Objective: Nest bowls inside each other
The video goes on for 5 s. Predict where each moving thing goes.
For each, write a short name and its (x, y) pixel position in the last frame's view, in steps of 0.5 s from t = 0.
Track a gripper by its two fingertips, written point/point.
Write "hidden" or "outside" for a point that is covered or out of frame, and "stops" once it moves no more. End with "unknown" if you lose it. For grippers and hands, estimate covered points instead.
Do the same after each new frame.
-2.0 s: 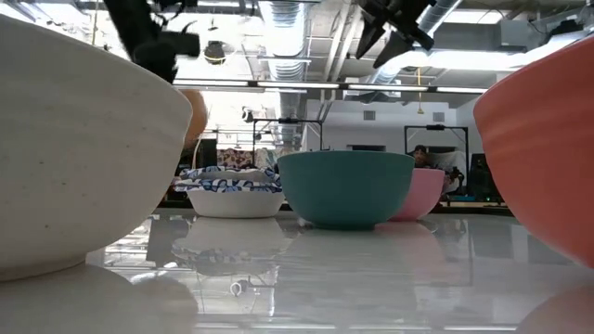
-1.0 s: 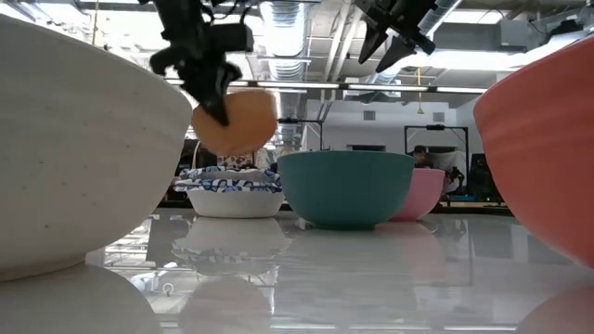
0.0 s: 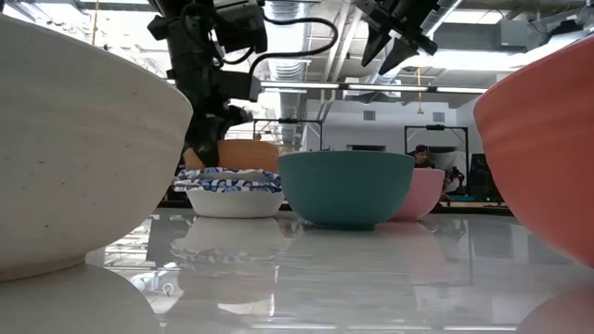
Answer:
robot's left gripper: (217, 172)/(217, 172) (218, 176)/(217, 176) (220, 175)/(213, 176) (230, 150)/(223, 151) (241, 119)/(241, 113) (287, 85)/(286, 71) (315, 94)/(309, 83) outside outside outside outside
robot's right gripper: (363, 66)/(380, 74) (362, 66)/(379, 74) (361, 65)/(378, 74) (366, 69)/(382, 77) (402, 92)/(420, 96) (402, 72)/(420, 81) (412, 43)/(429, 57) outside/(495, 23) outside/(584, 26) outside (583, 85)/(571, 111)

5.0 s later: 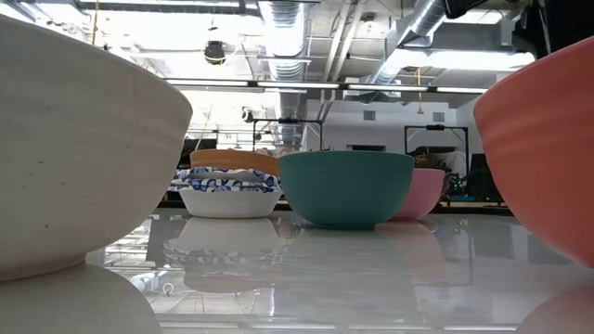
coral red bowl: (555, 150) (555, 150) (555, 150) (523, 153) (470, 103) (390, 34) (321, 41) (308, 64) (310, 70) (303, 75) (297, 79)
robot's left gripper: outside outside outside outside outside outside outside (255, 27)/(267, 8) (267, 57)/(280, 44) (272, 74)/(281, 67) (268, 78)/(268, 78)
robot's right gripper: (583, 85)/(571, 111) outside/(582, 118) outside (543, 179)/(542, 180) (527, 166)/(527, 166) (428, 36)/(428, 36) (355, 51)/(356, 51) (344, 67)/(344, 67) (346, 74)/(347, 74) (343, 75)/(343, 75) (338, 73)/(345, 77)

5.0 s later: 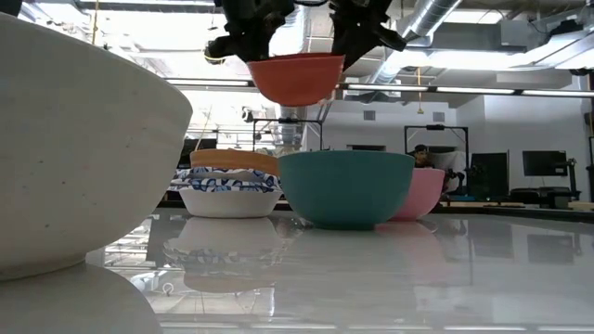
coral red bowl: (296, 80) (259, 81) (247, 108) (244, 137) (240, 156) (240, 161) stops
robot's left gripper: (267, 78)/(267, 78) (234, 90)/(235, 90) (223, 113)/(223, 113) (221, 140)/(221, 140) (214, 158)/(214, 158) (215, 159)/(222, 156) (209, 158)/(226, 148) (208, 131)/(223, 118) (233, 36)/(244, 10) outside (238, 0)/outside
robot's right gripper: (338, 73)/(345, 77) (349, 34)/(363, 46) (410, 6)/(422, 18) (423, 2)/(435, 14) (428, 7)/(439, 17) (428, 7)/(439, 17) (430, 16)/(440, 25) (421, 38)/(433, 45) (422, 104)/(438, 108) (430, 161)/(449, 164) (420, 171)/(440, 176)

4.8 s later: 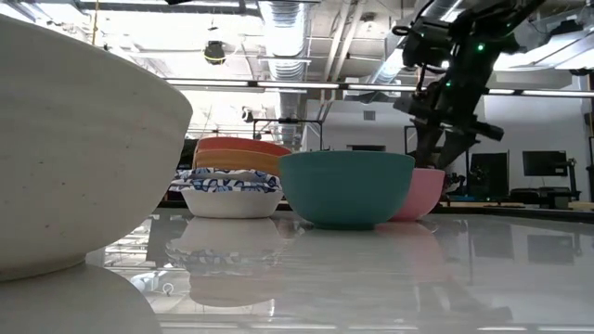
pink bowl: (399, 194) (402, 194) (401, 188) (383, 149) (362, 88) (360, 86) (358, 84) (355, 81) (344, 86) (336, 88) (288, 96)
robot's left gripper: outside (244, 3)/outside (244, 3)/outside outside (293, 43)/(310, 20) (311, 68)/(331, 49) (307, 74)/(327, 59) (313, 71)/(322, 63) (308, 77)/(308, 76) (298, 88)/(298, 88) (262, 110)/(262, 110)
robot's right gripper: (416, 165)/(435, 170) (420, 184)/(439, 188) (429, 196)/(431, 196) (409, 150)/(409, 151) (389, 93)/(389, 93) (387, 92)/(387, 92) (383, 88)/(384, 88) (379, 85)/(380, 85) (374, 83)/(380, 85) (365, 76)/(379, 85) (394, 59)/(407, 69)

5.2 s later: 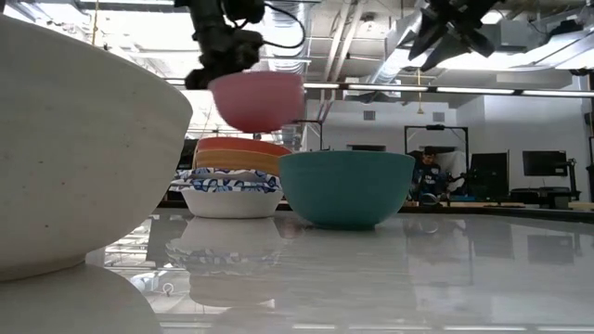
pink bowl: (257, 101) (251, 115) (243, 144) (246, 153) stops
robot's left gripper: (237, 108)/(237, 108) (229, 120)/(229, 120) (220, 143)/(220, 143) (219, 145)/(224, 142) (218, 125)/(229, 117) (192, 37)/(195, 14) outside (17, 14)/outside outside outside outside
robot's right gripper: (407, 59)/(420, 69) (406, 72)/(419, 80) (405, 73)/(418, 81) (404, 73)/(419, 82) (403, 72)/(419, 82) (403, 72)/(419, 82) (403, 73)/(419, 82) (403, 73)/(420, 83) (403, 93)/(420, 100) (401, 102)/(417, 108) (402, 101)/(418, 108)

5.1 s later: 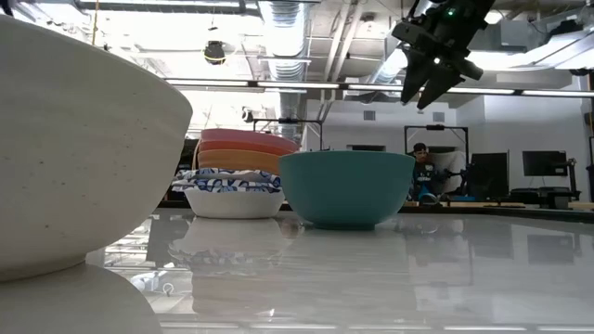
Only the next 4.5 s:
blue bowl: hidden hidden (136, 51) (203, 27) (244, 61) (252, 99) (250, 122) (249, 133) (247, 139) (248, 142)
robot's left gripper: outside (23, 137)/(23, 137) (98, 76)/(98, 76) (174, 50)/(174, 50) (216, 89)/(216, 88) (222, 109)/(222, 109) (228, 128)/(228, 128) (218, 137)/(218, 137) (226, 136)/(229, 135) (222, 130)/(235, 123)

